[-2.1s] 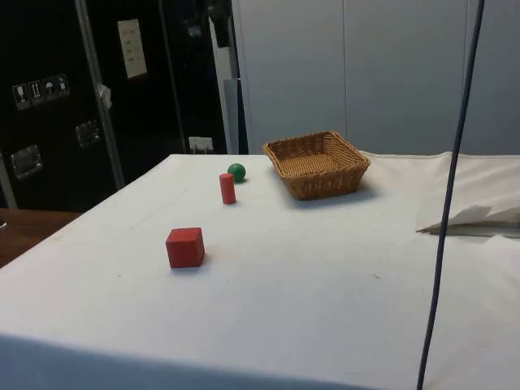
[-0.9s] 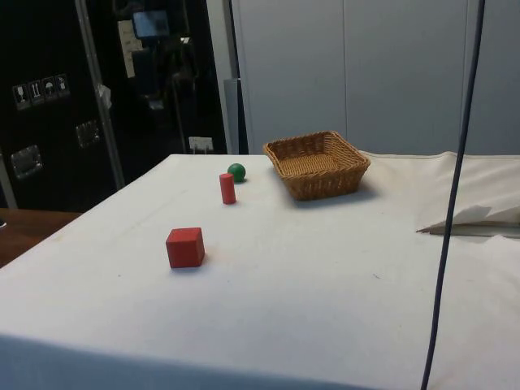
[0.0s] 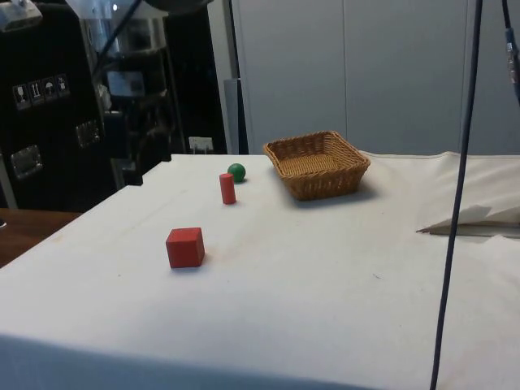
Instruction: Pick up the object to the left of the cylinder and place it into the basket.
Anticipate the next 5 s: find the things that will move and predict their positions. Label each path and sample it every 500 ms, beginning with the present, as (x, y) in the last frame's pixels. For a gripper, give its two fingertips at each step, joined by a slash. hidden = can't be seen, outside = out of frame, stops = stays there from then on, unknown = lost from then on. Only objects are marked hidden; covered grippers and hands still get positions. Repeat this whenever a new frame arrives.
red cube: (185, 248) (185, 248) (185, 248) (185, 247) (186, 246) (188, 239) (192, 225) (205, 206) (224, 192) (239, 179) (250, 163)
robot gripper: (134, 182)/(165, 158) (151, 209)/(176, 182) (167, 233)/(185, 204) (174, 246)/(189, 217) (179, 251)/(189, 228) (183, 249)/(191, 230) (187, 234)/(195, 216) (200, 214)/(207, 198) (220, 200)/(226, 184) (236, 186)/(240, 171) (247, 169)/(251, 157)

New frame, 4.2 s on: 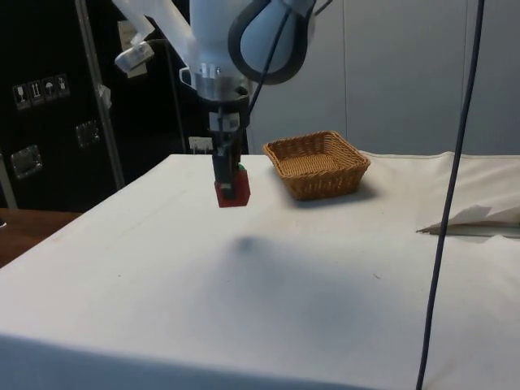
red cube: (232, 188) (243, 173) (254, 157) (265, 141) (280, 138) (295, 136) (310, 140) (318, 145) (316, 151) (314, 157) (316, 158)
robot gripper: (229, 196)/(234, 180) (240, 179)/(245, 165) (251, 163)/(256, 151) (262, 146)/(266, 136) (278, 143)/(281, 132) (294, 143)/(296, 131) (309, 148)/(310, 135) (316, 154)/(317, 141) (313, 158)/(316, 145) (310, 163)/(314, 149) (295, 159)/(301, 143)

